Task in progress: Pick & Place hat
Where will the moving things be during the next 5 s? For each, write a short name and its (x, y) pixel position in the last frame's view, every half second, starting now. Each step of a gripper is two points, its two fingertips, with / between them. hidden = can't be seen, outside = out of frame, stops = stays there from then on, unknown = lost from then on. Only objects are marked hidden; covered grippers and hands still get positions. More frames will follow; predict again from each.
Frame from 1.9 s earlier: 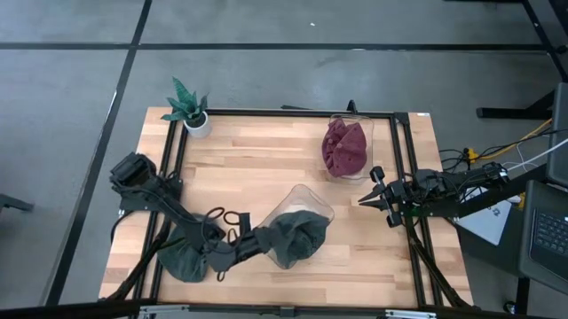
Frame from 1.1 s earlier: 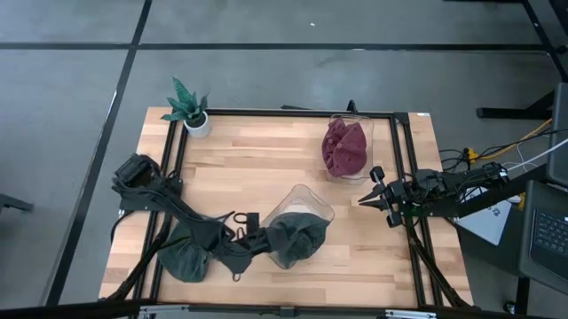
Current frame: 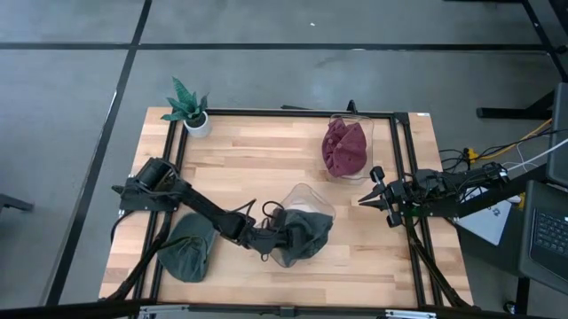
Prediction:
dark green baseball cap: (187, 247) (187, 247) (187, 247) (187, 247) (187, 247) (187, 247) (187, 247) (187, 247) (194, 241) (230, 197) (237, 178)
robot's left gripper: (311, 236)/(313, 236) (316, 236)/(319, 238) (319, 256)/(317, 264) (299, 235)/(296, 247) (246, 240)/(241, 252) (213, 239)/(217, 248) (204, 236)/(212, 243) (207, 239)/(214, 246) (216, 234)/(218, 236) (236, 193)/(236, 193) (236, 173)/(236, 174)

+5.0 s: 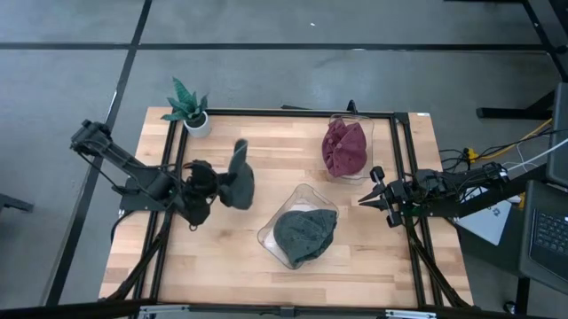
dark green baseball cap: (237, 178) (247, 183) (250, 192) (252, 199) (254, 200) (253, 204) stops
robot's left gripper: (236, 173)/(236, 174) (239, 176)/(239, 176) (235, 185)/(235, 185) (235, 197)/(236, 196) (236, 195)/(240, 198) (237, 209)/(238, 215) (227, 222)/(226, 230) (237, 225)/(232, 235) (244, 195)/(239, 207) (253, 189)/(246, 199) (254, 199)/(245, 208)

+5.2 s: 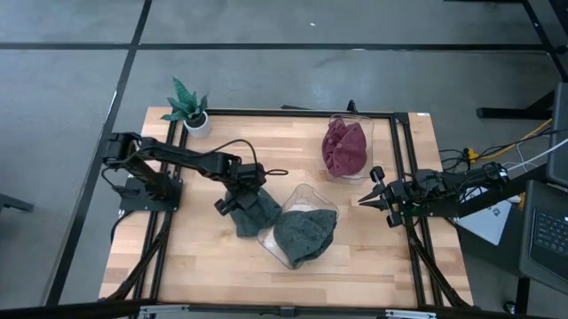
dark green baseball cap: (253, 207) (254, 207) (253, 207) (244, 203) (244, 189) (258, 175) (277, 190) (297, 217) (306, 232) stops
robot's left gripper: (254, 201)/(244, 209) (259, 203)/(249, 210) (254, 206)/(251, 208) (245, 204)/(245, 204) (246, 189)/(246, 189) (258, 177)/(258, 177) (277, 190)/(277, 190) (294, 220)/(294, 220) (303, 233)/(303, 233) (301, 229)/(301, 229) (295, 226)/(294, 227)

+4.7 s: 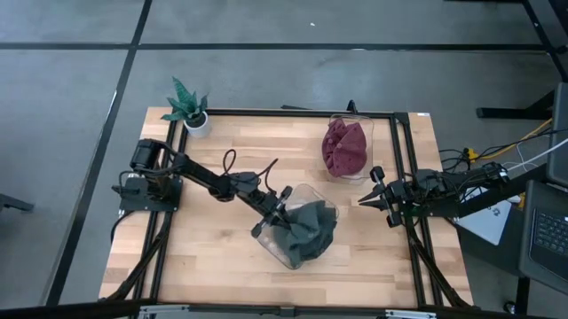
robot's left gripper: (296, 228)/(296, 229) (295, 226)/(294, 226) (297, 225)/(297, 225) (294, 226)/(293, 228) (292, 220)/(288, 226) (287, 198)/(282, 211) (282, 224)/(281, 225) (289, 233)/(289, 233) (297, 240)/(297, 240) (299, 239)/(299, 239) (307, 234)/(307, 234)

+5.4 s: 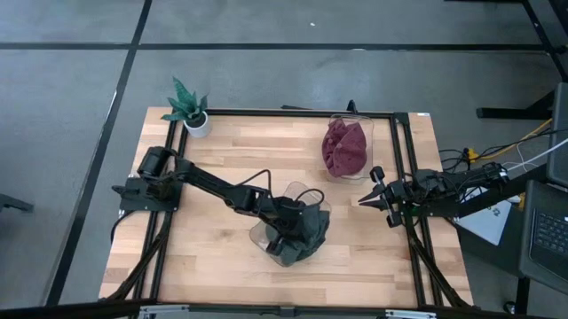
robot's left gripper: (303, 240)/(303, 240) (302, 234)/(302, 234) (272, 211)/(272, 211) (242, 189)/(242, 189) (233, 184)/(233, 184) (226, 177)/(226, 177) (226, 170)/(226, 170) stops

